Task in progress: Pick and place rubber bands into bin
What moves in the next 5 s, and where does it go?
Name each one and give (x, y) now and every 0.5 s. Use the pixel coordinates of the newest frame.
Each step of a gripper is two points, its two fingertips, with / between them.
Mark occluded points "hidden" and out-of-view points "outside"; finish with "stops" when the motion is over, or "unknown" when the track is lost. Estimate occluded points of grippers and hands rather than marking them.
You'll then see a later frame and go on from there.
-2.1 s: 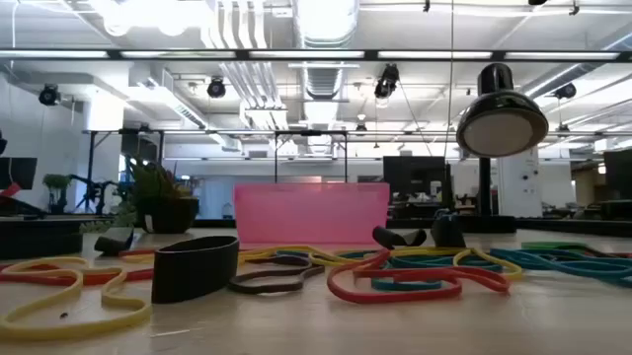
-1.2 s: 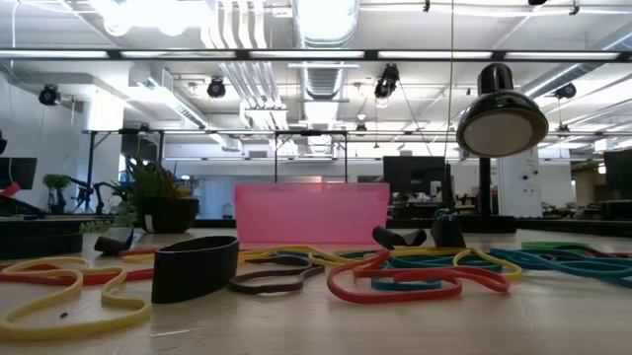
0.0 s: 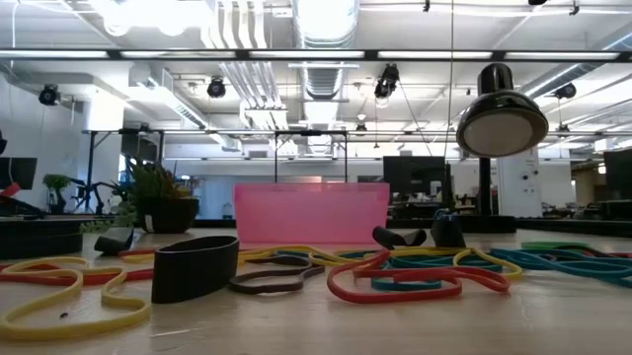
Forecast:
robot's left gripper: outside outside outside outside outside outside outside outside (200, 43)/(200, 43) (201, 34)/(199, 30) (211, 47)/(201, 38)
robot's right gripper: outside outside outside outside outside outside outside outside (439, 21)/(439, 22) outside/(440, 3) (452, 0)/(440, 14)

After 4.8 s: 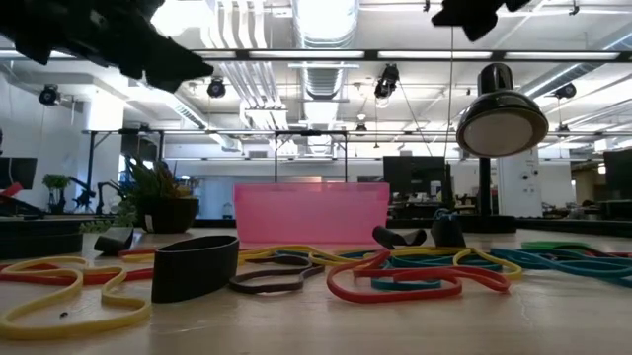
short wide black rubber band: (115, 241) (115, 241) (115, 241) (115, 241) (115, 241) (115, 241) (120, 240) (127, 238) (132, 236) (136, 235) (153, 211)
robot's left gripper: (210, 66)/(201, 58) (188, 68)/(175, 64) (154, 158)/(134, 164) (153, 170)/(134, 180) (135, 192)/(115, 202) (129, 209)/(107, 223) (130, 232)/(108, 250) (136, 219)/(115, 236) (150, 219)/(130, 236) (144, 225)/(139, 229) (153, 211)/(153, 211)
robot's right gripper: (446, 6)/(435, 20) outside outside outside (488, 2)/(471, 7) (505, 34)/(483, 38) (528, 14)/(501, 25) (531, 33)/(504, 43) stops

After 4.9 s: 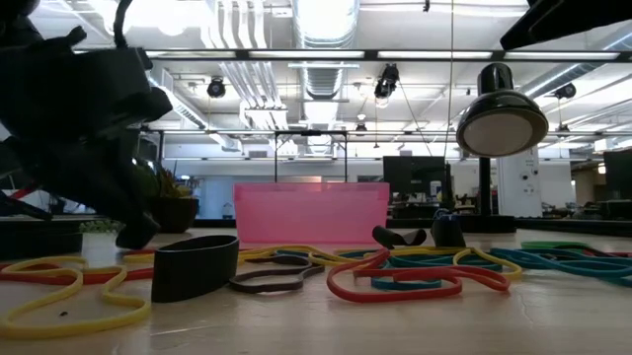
short wide black rubber band: (137, 233) (216, 124) (291, 139) (303, 152) (321, 200) (331, 229) stops
short wide black rubber band: (448, 234) (448, 234) (448, 234) (448, 234) (448, 234) (448, 234) (448, 234) (448, 234) (448, 234) (449, 230) (452, 211)
robot's left gripper: (146, 222)/(146, 222) (224, 110)/(224, 110) (293, 130)/(293, 130) (305, 148)/(305, 148) (307, 149)/(307, 150) (301, 147)/(300, 152) (257, 103)/(251, 104) (228, 89)/(217, 90) stops
robot's right gripper: (532, 38)/(505, 46) (532, 38)/(505, 46) (532, 38)/(505, 45) (531, 37)/(505, 44) (530, 33)/(504, 42) (533, 48)/(508, 56) (512, 141)/(486, 135) (464, 207)/(438, 192) (457, 221)/(439, 209) (462, 232)/(445, 222) (465, 246)/(457, 241)

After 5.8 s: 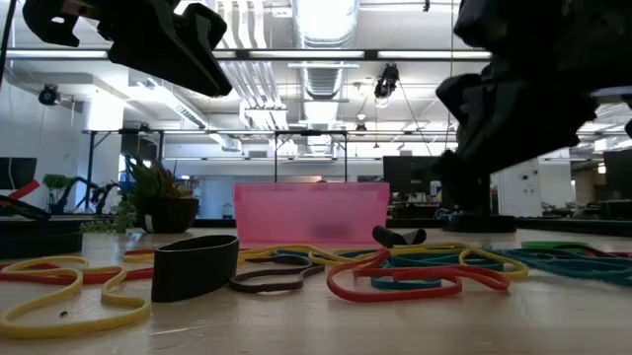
short wide black rubber band: (457, 180) (375, 130) (340, 122) (338, 142) (336, 221) (347, 231) stops
long black rubber band: (36, 240) (36, 240) (36, 240) (36, 240) (36, 240) (36, 240) (36, 240) (36, 240) (45, 235) (112, 198) (251, 123)
robot's left gripper: (227, 90)/(216, 91) (228, 89)/(218, 89) (224, 97)/(214, 98) (217, 116)/(206, 118) (212, 121)/(201, 123) (109, 187)/(98, 190) (79, 215)/(67, 219) (68, 242)/(54, 250) (75, 240)/(74, 241) (192, 151)/(192, 151) (252, 68)/(252, 68)
robot's right gripper: (449, 181)/(449, 181) (348, 95)/(348, 95) (330, 131)/(330, 131) (332, 137)/(334, 135) (341, 151)/(343, 149) (335, 133)/(333, 132) (367, 105)/(356, 108) (426, 58)/(403, 66) (432, 53)/(413, 60) (430, 54)/(415, 60) (434, 63)/(420, 68)

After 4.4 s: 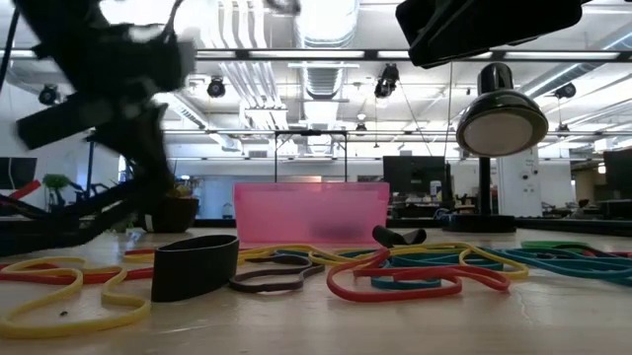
long black rubber band: (81, 217) (235, 120) (316, 133) (299, 170) (305, 183) (311, 197) (317, 218) (320, 226) stops
curled black rubber band: (399, 238) (399, 238) (399, 238) (399, 238) (399, 238) (399, 238) (399, 238) (399, 238) (404, 238) (412, 238) (413, 230)
robot's left gripper: (170, 175)/(170, 175) (242, 70)/(242, 70) (306, 91)/(306, 91) (307, 129)/(307, 129) (307, 130)/(308, 136) (302, 142)/(302, 148) (285, 151)/(284, 156) (236, 162)/(231, 166) (231, 144)/(225, 146) stops
robot's right gripper: (430, 54)/(415, 60) (435, 63)/(420, 68) (447, 83)/(432, 87) (449, 87)/(434, 91) (447, 86)/(434, 91) (447, 87)/(434, 91) (401, 133)/(394, 133) (382, 188)/(375, 186) (386, 224)/(371, 215) (386, 246)/(372, 236) (410, 244)/(402, 239)

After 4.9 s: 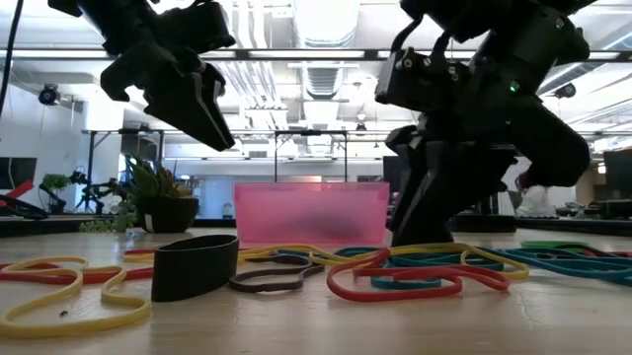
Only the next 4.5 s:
curled black rubber band: (419, 238) (391, 200) (363, 161) (336, 123) (330, 167) (323, 210) (321, 228) stops
robot's left gripper: (230, 145)/(224, 147) (230, 145)/(224, 148) (230, 145)/(224, 148) (228, 148)/(222, 151) (227, 152)/(221, 155) (223, 157)/(216, 160) (192, 192)/(183, 193) (59, 228)/(34, 225) outside outside
robot's right gripper: (403, 239)/(395, 234) (408, 242)/(404, 239) (364, 180)/(363, 180) (325, 117)/(325, 117) (342, 168)/(342, 167) (343, 175)/(345, 169) (361, 121)/(359, 117) (412, 78)/(405, 77) (425, 86)/(417, 86) (425, 98)/(419, 98)

